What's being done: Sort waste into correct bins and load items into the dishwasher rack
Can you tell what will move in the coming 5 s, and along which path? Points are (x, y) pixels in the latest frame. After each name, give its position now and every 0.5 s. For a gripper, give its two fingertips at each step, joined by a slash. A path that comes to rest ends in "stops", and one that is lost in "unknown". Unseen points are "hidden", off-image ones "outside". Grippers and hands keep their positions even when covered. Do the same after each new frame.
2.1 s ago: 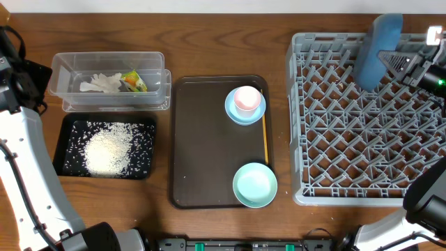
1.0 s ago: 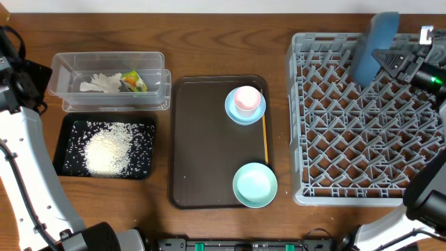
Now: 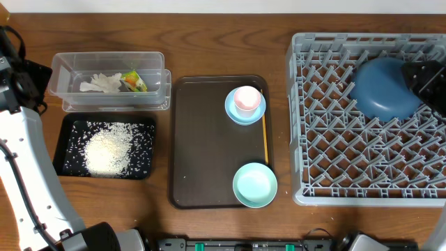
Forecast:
mint green bowl: (255, 185) (255, 185) (255, 185) (255, 185) (255, 185) (255, 185) (253, 184) (244, 138) (322, 113) (370, 108) (365, 116)
robot's right gripper: (404, 64)/(414, 73) (339, 73)/(352, 77) (245, 112)/(271, 105) (221, 181)/(244, 171) (225, 202)/(242, 195) (229, 195)/(240, 190) (235, 193)/(235, 193) (228, 139)/(228, 139) (343, 91)/(343, 91) (365, 105)/(365, 105) (359, 116)/(359, 116)

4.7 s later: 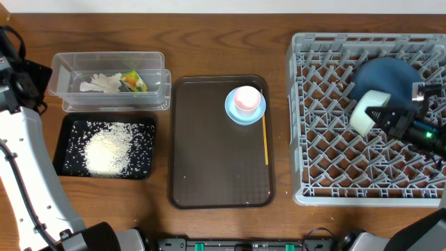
mint green bowl: (369, 112) (362, 119) (376, 117) (383, 125) (387, 131) (391, 138) (394, 143) (389, 145) (383, 148) stops
robot's right gripper: (365, 110)/(365, 110) (359, 117)/(359, 117) (364, 122)/(364, 122) (364, 140)/(365, 141) (364, 147)/(377, 158) (396, 140)/(405, 147) (424, 127)/(424, 127) (403, 141)/(403, 141) (388, 143)/(388, 143) (382, 140)/(383, 141) (306, 135)/(328, 142)

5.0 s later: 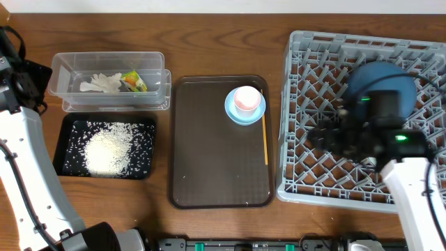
dark blue plate: (381, 93) (381, 93) (381, 93) (383, 93) (388, 86) (390, 82) stops
mint green bowl: (382, 149) (382, 149) (382, 149) (385, 150) (394, 141) (398, 137) stops
grey dishwasher rack: (369, 123) (369, 123) (369, 123) (371, 123) (376, 115) (379, 112) stops
robot's right gripper: (306, 135)/(328, 142) (280, 148)/(302, 150) (280, 155)/(293, 156) (286, 159)/(289, 159) (297, 153)/(298, 153) (303, 151)/(304, 151) (301, 142)/(310, 141) (240, 99)/(271, 92) (226, 95)/(257, 89) (223, 102)/(241, 96) (228, 98)/(239, 95)

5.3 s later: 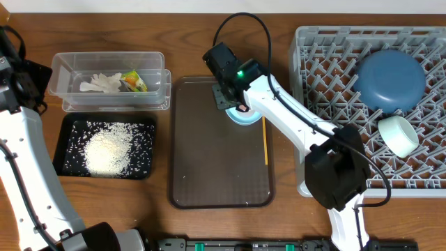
pink cup: (247, 101) (247, 101) (247, 102) (253, 99) (282, 88) (325, 86) (330, 97) (335, 108) (339, 117) (323, 125) (306, 125)
robot's right gripper: (225, 98)/(237, 95) (230, 104)/(239, 102) (234, 104)/(236, 103) (236, 104)/(236, 104) (279, 82)/(279, 82) (320, 76)/(320, 76) (334, 87)/(334, 87) (351, 101)/(351, 101) (351, 114)/(351, 114) (334, 119)/(334, 119) (316, 121)/(316, 121)

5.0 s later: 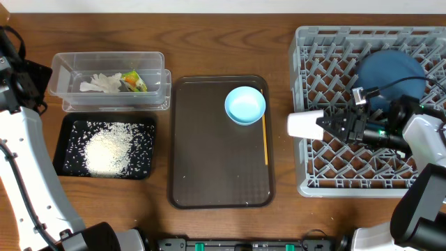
pink cup: (306, 125) (308, 127) (317, 128) (319, 129) (318, 131) (315, 135) (310, 135) (308, 137) (328, 174) (348, 210) (367, 223)
robot's right gripper: (316, 121)/(316, 121) (318, 122)/(318, 122) (332, 123)/(332, 123) (332, 125)/(332, 125) (331, 125)/(331, 125) (327, 128)/(327, 128) (321, 129)/(321, 129) (322, 131)/(322, 131) (332, 150)/(332, 150) (339, 151)/(339, 151) (362, 145)/(372, 154)

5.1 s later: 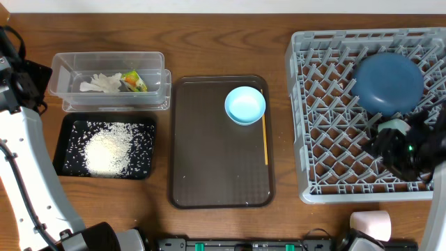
pink cup: (371, 225) (371, 225) (371, 225) (371, 225) (371, 225) (370, 225) (363, 224) (358, 223) (354, 222) (350, 217) (351, 211)
robot's right gripper: (364, 146)/(383, 162) (388, 169)/(417, 206) (419, 185)/(426, 231) (414, 217)/outside (413, 219)/(396, 246) (395, 224)/(380, 244) (381, 230)/(373, 240) (378, 233)/(376, 236) (382, 218)/(371, 234) (368, 217)/(358, 232) (356, 213)/(351, 224)

